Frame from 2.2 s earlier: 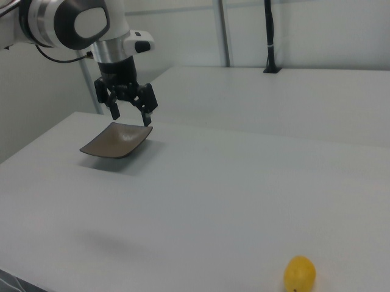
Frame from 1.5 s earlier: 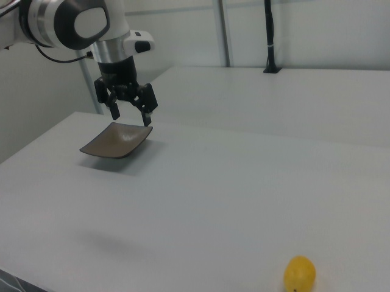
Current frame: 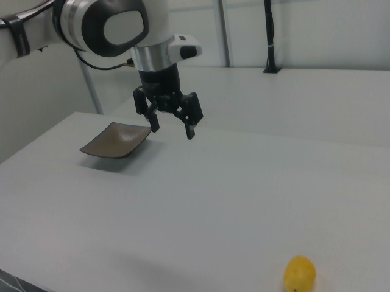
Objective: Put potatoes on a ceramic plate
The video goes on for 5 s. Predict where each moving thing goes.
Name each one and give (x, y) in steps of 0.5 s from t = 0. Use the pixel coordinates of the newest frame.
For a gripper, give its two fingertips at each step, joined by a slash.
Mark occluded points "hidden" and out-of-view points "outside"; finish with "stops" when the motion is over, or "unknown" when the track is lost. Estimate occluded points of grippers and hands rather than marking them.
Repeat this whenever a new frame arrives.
yellow potato: (300, 275) (300, 275) (300, 275) (300, 275) (300, 275) (300, 275) (300, 275) (296, 268) (284, 251) (237, 194) (198, 155)
gripper: (191, 138)/(159, 132) (224, 153)/(187, 147) (260, 179)/(220, 174) (281, 210)/(240, 206) (299, 241)/(259, 237) (314, 262)/(274, 259) (322, 277)/(281, 274) (315, 285)/(288, 283) (305, 263)/(279, 263) (262, 199)/(236, 200) (199, 154)/(175, 154)

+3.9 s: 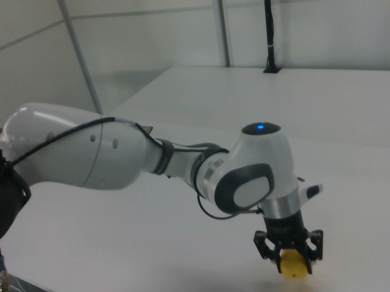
yellow potato: (294, 263) (247, 206) (205, 160) (174, 140) (144, 120) (126, 115) (121, 124) (119, 136) (119, 139) (121, 140) (122, 141)
gripper: (311, 273)/(285, 273) (274, 213)/(248, 214) (211, 163)/(186, 163) (164, 134)/(143, 132) (144, 119)/(129, 115) (130, 119)/(117, 114) (126, 131)/(113, 127) (124, 144)/(112, 141) (127, 144)/(107, 139) (120, 126)/(100, 121) (121, 111)/(100, 105)

